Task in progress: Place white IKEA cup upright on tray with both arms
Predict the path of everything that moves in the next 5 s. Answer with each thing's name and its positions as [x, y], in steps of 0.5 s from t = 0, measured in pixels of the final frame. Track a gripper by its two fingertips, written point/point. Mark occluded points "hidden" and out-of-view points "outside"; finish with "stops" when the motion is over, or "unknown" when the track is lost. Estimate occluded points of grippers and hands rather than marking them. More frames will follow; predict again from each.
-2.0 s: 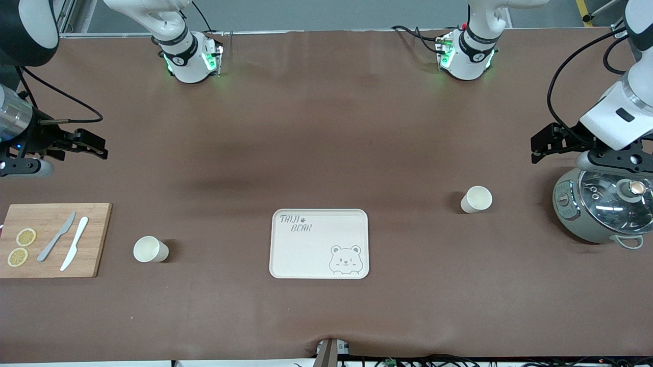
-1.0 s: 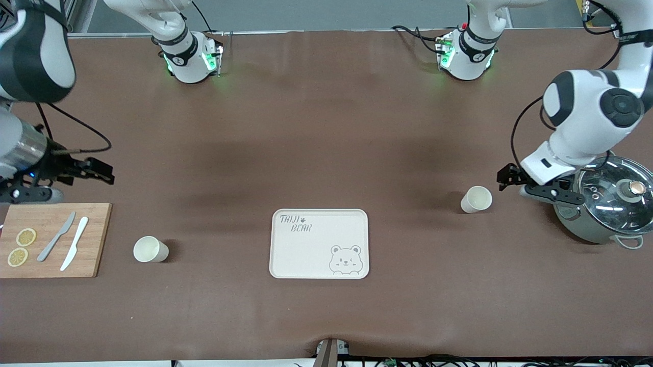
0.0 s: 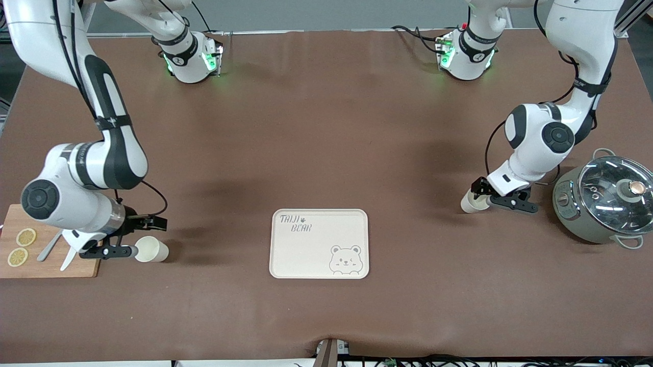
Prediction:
white cup: [150, 250] [152, 250] [154, 250] [157, 250] [167, 254] [196, 256] [225, 251] [251, 242] [274, 234] [284, 231] [286, 230]
white cup: [476, 199] [477, 199] [477, 200] [470, 205] [445, 211] [407, 222] [367, 229] [351, 236] [338, 240] stops
robot's left gripper: [476, 197]/[504, 204] [483, 201]/[502, 206] [490, 204]/[494, 205] [481, 209]/[482, 209] [457, 214]/[459, 214] [414, 223]/[416, 223] [377, 231]/[378, 231] [358, 236]/[360, 235] [348, 240]/[350, 240] [344, 240]/[346, 239] [341, 243]/[353, 241]
robot's right gripper: [133, 228]/[163, 227] [150, 245]/[179, 243] [156, 246]/[180, 244] [165, 248]/[168, 248] [167, 252]/[168, 252] [202, 253]/[203, 253] [229, 245]/[230, 245] [258, 238]/[259, 238] [278, 233]/[279, 233] [289, 229]/[290, 229] [294, 230]/[296, 230]

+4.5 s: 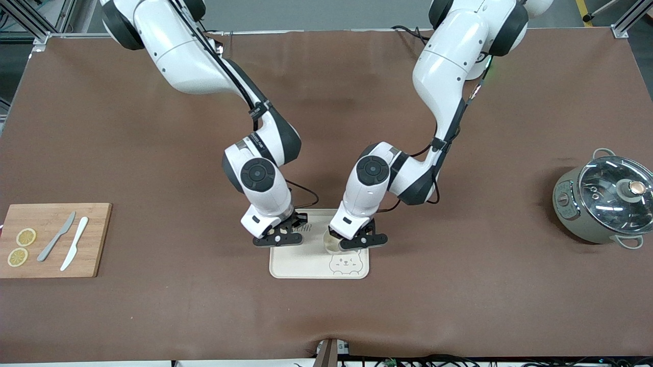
robot's left gripper: [344, 240]/[346, 239] [341, 243]/[354, 241] [338, 243]/[365, 237] [359, 241]/[390, 236] [416, 235]/[451, 236] [470, 221]/[506, 224] [502, 204]/[538, 208] [523, 189]/[561, 194] [536, 164]/[576, 169] [532, 149]/[576, 157] [529, 152]/[572, 159]
robot's right gripper: [289, 229]/[290, 229] [294, 230]/[296, 230] [282, 232]/[303, 232] [260, 244]/[290, 245] [215, 249]/[247, 251] [186, 245]/[220, 248] [142, 230]/[177, 232] [94, 201]/[131, 202] [58, 173]/[96, 173] [47, 151]/[88, 150] [34, 148]/[76, 146]

